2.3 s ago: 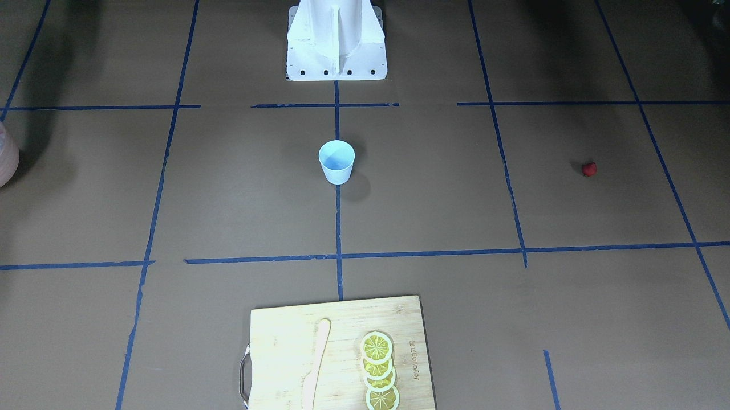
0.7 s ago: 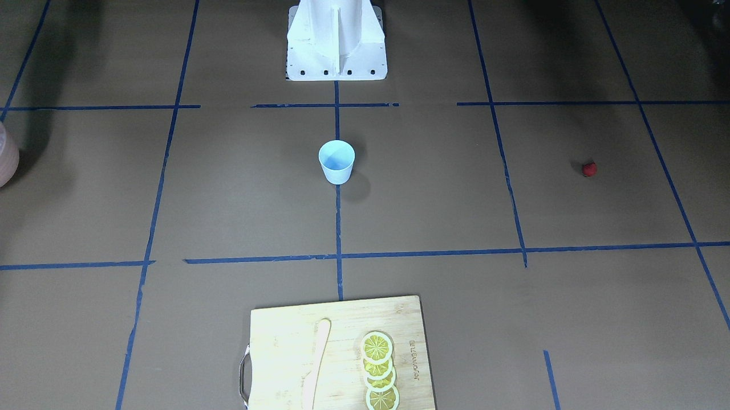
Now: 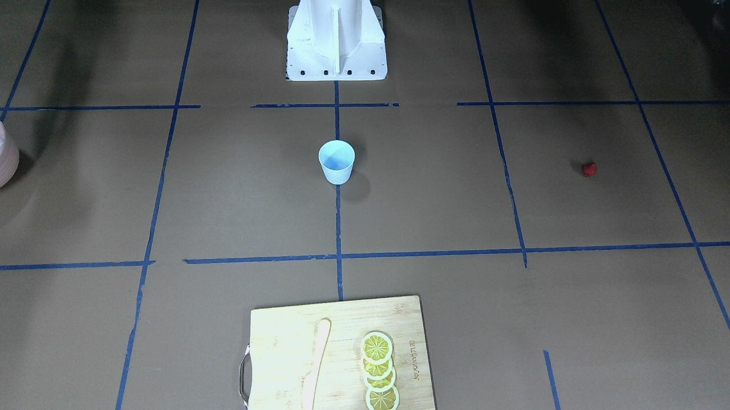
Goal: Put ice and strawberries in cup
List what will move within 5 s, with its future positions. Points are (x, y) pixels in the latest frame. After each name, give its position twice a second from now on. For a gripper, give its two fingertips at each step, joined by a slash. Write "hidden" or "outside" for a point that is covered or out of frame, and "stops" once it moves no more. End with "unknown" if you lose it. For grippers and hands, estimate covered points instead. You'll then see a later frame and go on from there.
clear ice cube: hidden hidden (200, 173) (295, 146) hidden hidden hidden hidden hidden hidden hidden
robot's right gripper: outside (51, 181)/(39, 184) (205, 171)/(195, 173) (300, 144)/(290, 144) (339, 140)/(330, 140) (339, 145)/(328, 145) (352, 145)/(313, 142) (312, 158)/(268, 157) (197, 153)/(148, 163) (75, 142)/(23, 159) (2, 125)/outside

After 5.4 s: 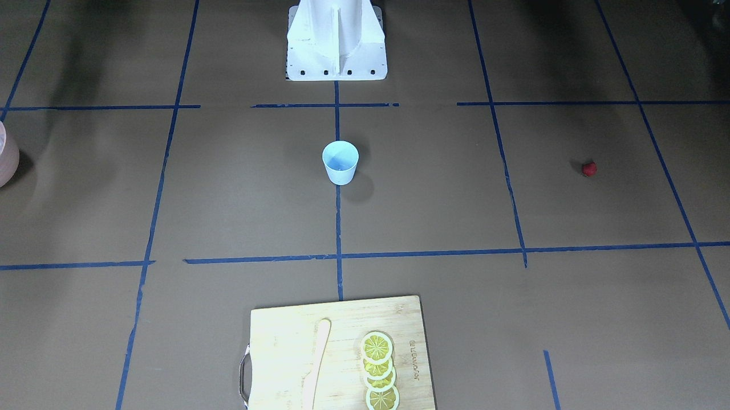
robot's right gripper: outside outside outside outside outside outside outside outside outside outside (12, 138)/outside

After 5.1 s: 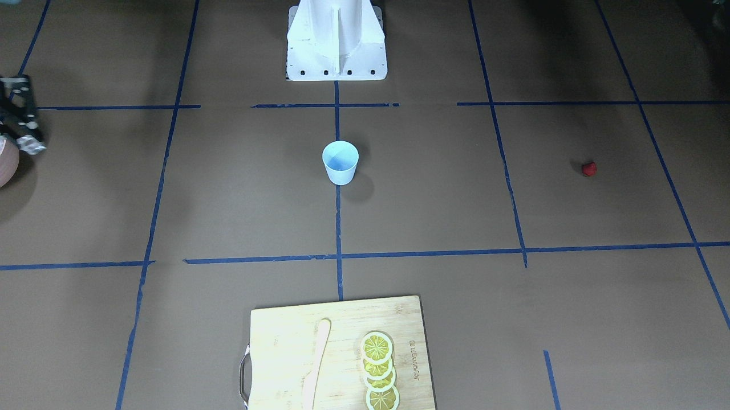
clear ice cube: (31, 145) (126, 142) (222, 139) (318, 136) (336, 144) (341, 157) (343, 167) stops
robot's right gripper: (34, 139)/(20, 144) (171, 134)/(158, 138) (270, 127)/(258, 130) (327, 130)/(316, 132) (341, 145)/(330, 146) (341, 147)/(330, 148) (355, 140)/(316, 144) (313, 144)/(270, 152) (194, 152)/(146, 167) (63, 150)/(12, 170) (1, 136)/outside

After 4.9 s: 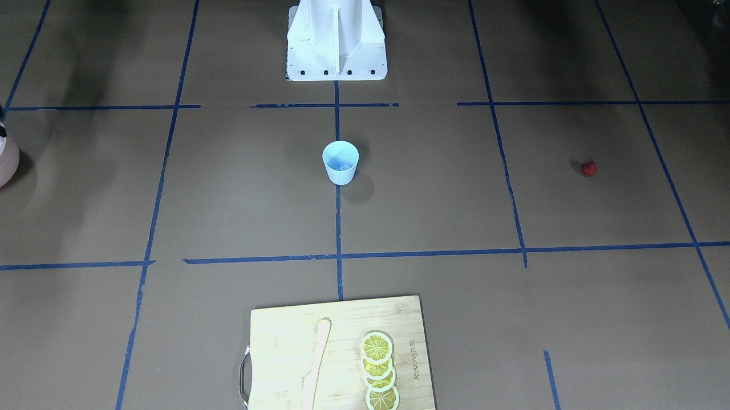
robot's right gripper: (4, 135)/outside outside outside outside outside outside outside outside outside stops

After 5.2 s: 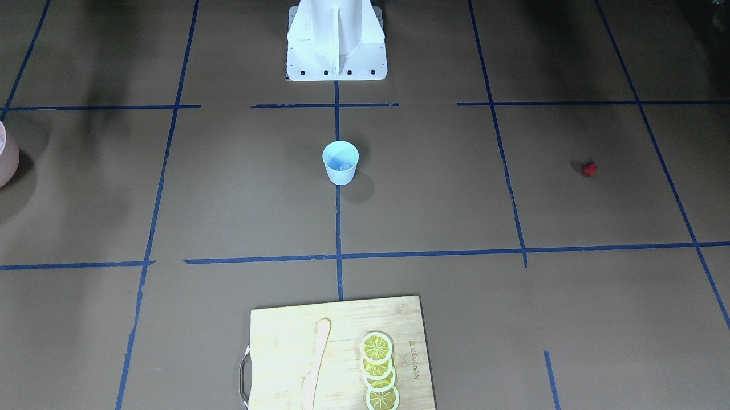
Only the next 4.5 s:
clear ice cube: hidden (151, 167) (209, 159) (276, 150) (340, 142) (339, 150) (337, 158) (336, 164) stops
robot's right gripper: outside (136, 167)/(120, 170) (264, 151)/(250, 153) (335, 143)/(321, 144) (344, 140)/(330, 141) (353, 140)/(318, 142) (338, 155)/(295, 159) (246, 197)/(197, 208) (102, 222)/(46, 237) outside

